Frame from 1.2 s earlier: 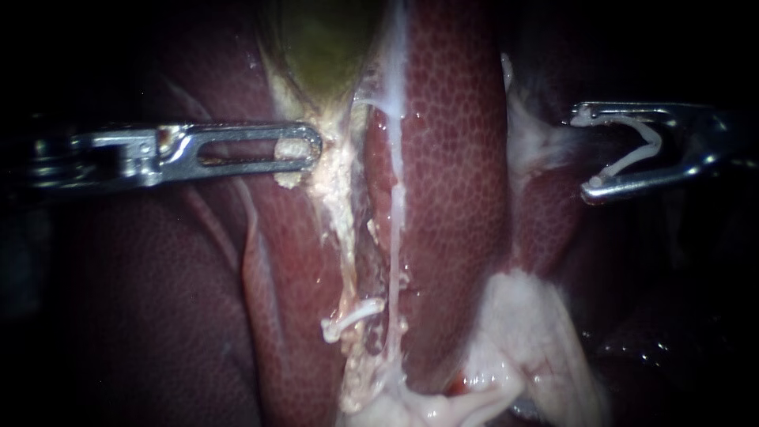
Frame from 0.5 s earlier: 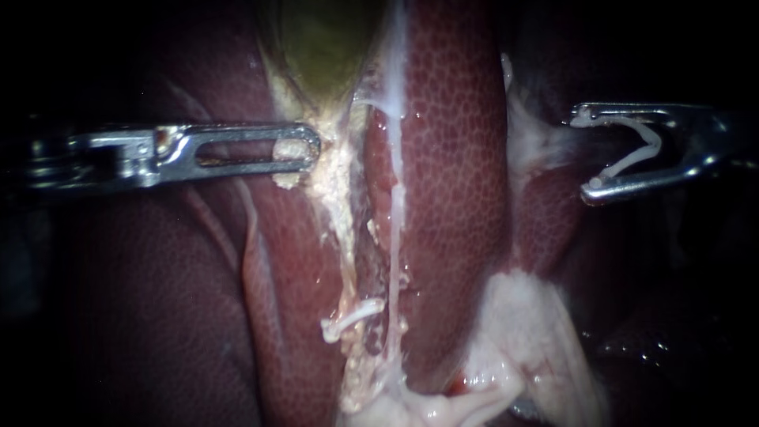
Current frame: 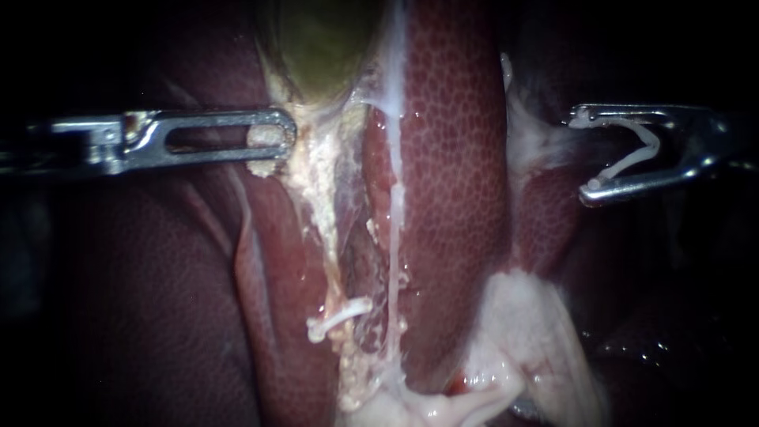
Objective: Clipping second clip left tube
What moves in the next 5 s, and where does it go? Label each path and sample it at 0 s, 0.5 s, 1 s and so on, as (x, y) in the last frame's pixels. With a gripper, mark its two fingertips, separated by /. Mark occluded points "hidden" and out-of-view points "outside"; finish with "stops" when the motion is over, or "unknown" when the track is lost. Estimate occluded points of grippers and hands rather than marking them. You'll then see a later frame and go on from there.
white surgical clip: (618, 151) (615, 151) (586, 166) (507, 213) (431, 265) (388, 282) (358, 293) (344, 303) (329, 319) (316, 325) (312, 323)
pale cystic duct: (330, 247) (313, 243) (312, 243) (312, 243) (312, 243) (312, 243) (311, 244) (306, 246) stops
closed white clip: (339, 317) (324, 313) (323, 313) (323, 313) (323, 313) (323, 313) (322, 313) (316, 315) (310, 320) stops
left gripper: (295, 128)/(293, 141) (272, 116)/(269, 129) (270, 116)/(268, 129) (270, 116)/(268, 129) (271, 117)/(269, 130) (272, 118)/(269, 131) (272, 119)/(269, 132) (273, 119)/(270, 132) (274, 119)/(272, 132) stops
right gripper: (570, 114)/(581, 198) (568, 116)/(578, 200) (539, 129)/(548, 212) (463, 176)/(468, 257) (388, 230)/(396, 308) (349, 250)/(357, 326) (323, 261)/(327, 335) (316, 269)/(308, 342) (294, 286)/(295, 358) (275, 294)/(284, 365) (270, 297)/(279, 361)

